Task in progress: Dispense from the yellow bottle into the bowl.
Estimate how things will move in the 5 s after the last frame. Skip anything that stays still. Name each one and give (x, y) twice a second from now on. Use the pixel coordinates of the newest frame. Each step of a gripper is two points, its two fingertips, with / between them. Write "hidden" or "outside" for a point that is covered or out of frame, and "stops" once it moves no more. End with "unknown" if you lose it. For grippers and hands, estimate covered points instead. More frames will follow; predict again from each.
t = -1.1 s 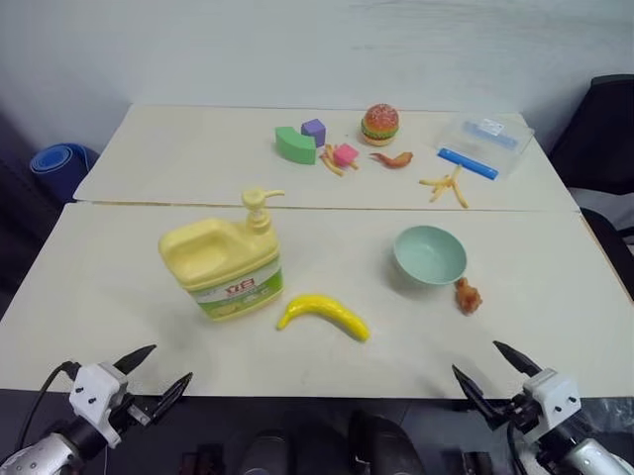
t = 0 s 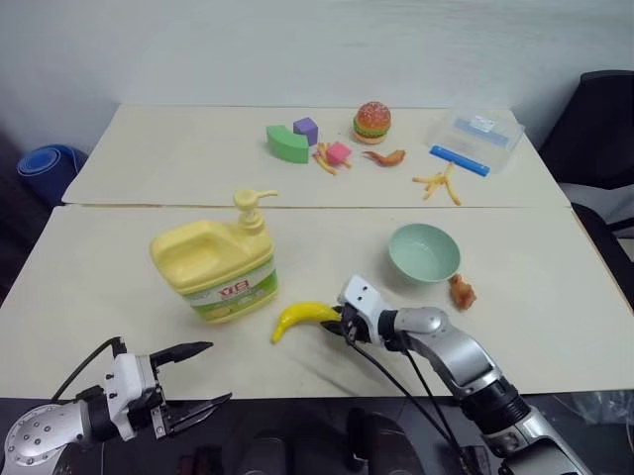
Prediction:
yellow banana: (316, 318) (424, 301) (524, 280) hidden hidden hidden (514, 280) hidden hidden hidden hidden
green bowl: (425, 253) (425, 253) (423, 253) (412, 251) (402, 249) (358, 226) (305, 199) (291, 205) (286, 204) (316, 229) (346, 255)
left gripper: (213, 343)/(232, 394) (236, 329)/(254, 380) (255, 313)/(273, 365) (248, 307)/(268, 358) (241, 300)/(263, 352) (228, 241)/(242, 272) (237, 173)/(239, 178) (249, 176)/(250, 181) (245, 184)/(247, 188) (245, 234)/(247, 239) (245, 283)/(247, 291)
right gripper: (320, 324)/(331, 308) (427, 309)/(440, 299) (514, 288)/(529, 283) (456, 281)/(468, 275) (397, 274)/(407, 267) (345, 260)/(352, 249) (303, 242)/(307, 227) (295, 248)/(298, 233) (289, 246)/(292, 231) (315, 267)/(317, 251) (341, 287)/(341, 272)

